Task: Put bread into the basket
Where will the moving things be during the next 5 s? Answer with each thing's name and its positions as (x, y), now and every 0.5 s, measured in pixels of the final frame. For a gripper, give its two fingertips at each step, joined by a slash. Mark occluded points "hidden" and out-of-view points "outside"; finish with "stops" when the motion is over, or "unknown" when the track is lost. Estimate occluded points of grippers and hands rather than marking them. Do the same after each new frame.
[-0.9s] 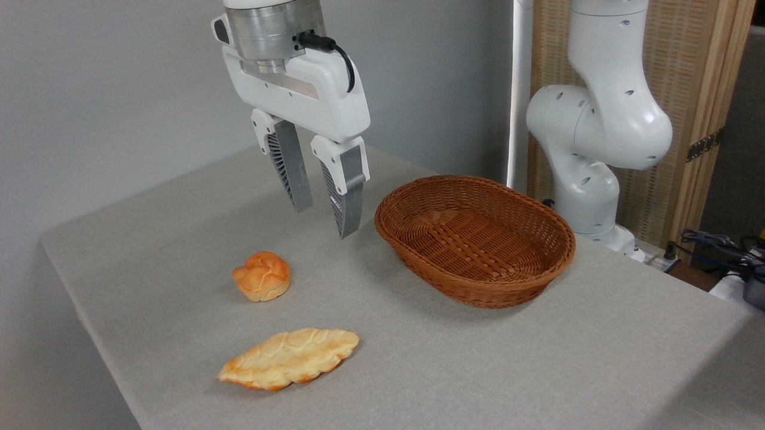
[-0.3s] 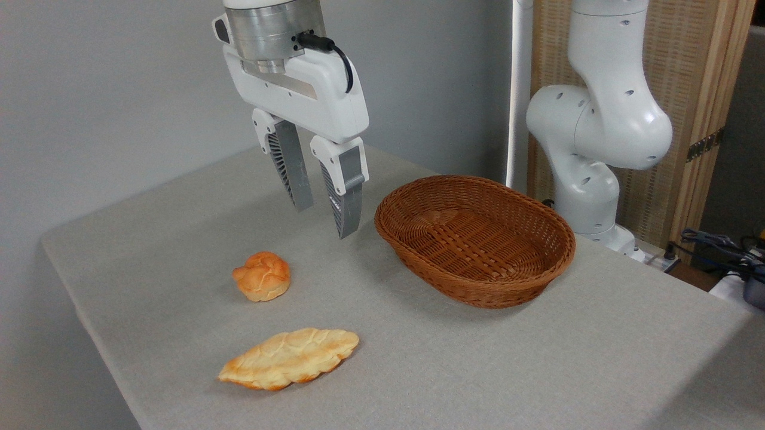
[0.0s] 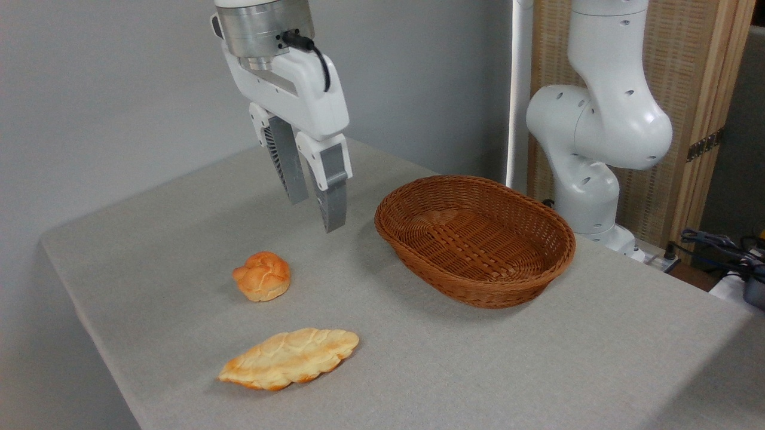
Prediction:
round orange bread roll: (262, 276) (262, 276) (262, 276) (261, 276) (261, 277) (265, 265) (322, 231) (408, 201) (429, 207) (449, 213) (449, 213)
white gripper with gray fingers: (333, 229)/(299, 202) (277, 250)/(271, 217) (267, 279)/(259, 247) (265, 278)/(260, 255) (263, 277)/(260, 263) (267, 262)/(265, 253) (323, 226)/(321, 218) (406, 194)/(405, 186) (419, 203)/(422, 190) (433, 211)/(439, 193) (374, 211)/(353, 185)

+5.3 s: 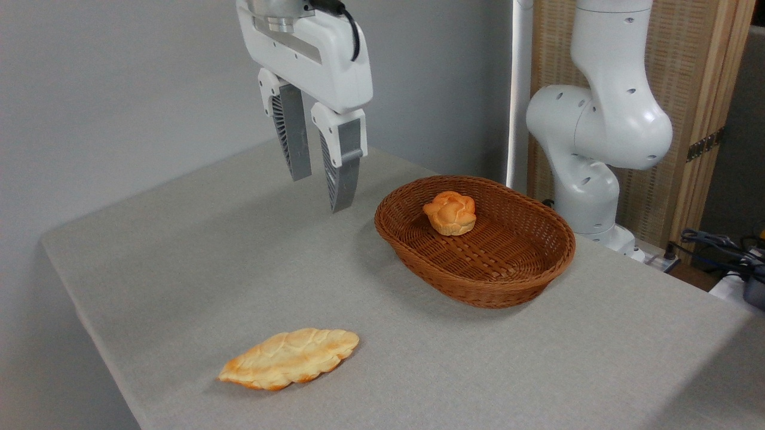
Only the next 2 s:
white gripper with gray fingers: (338, 210)/(301, 179) (331, 218)/(294, 189) (330, 224)/(292, 197) stops

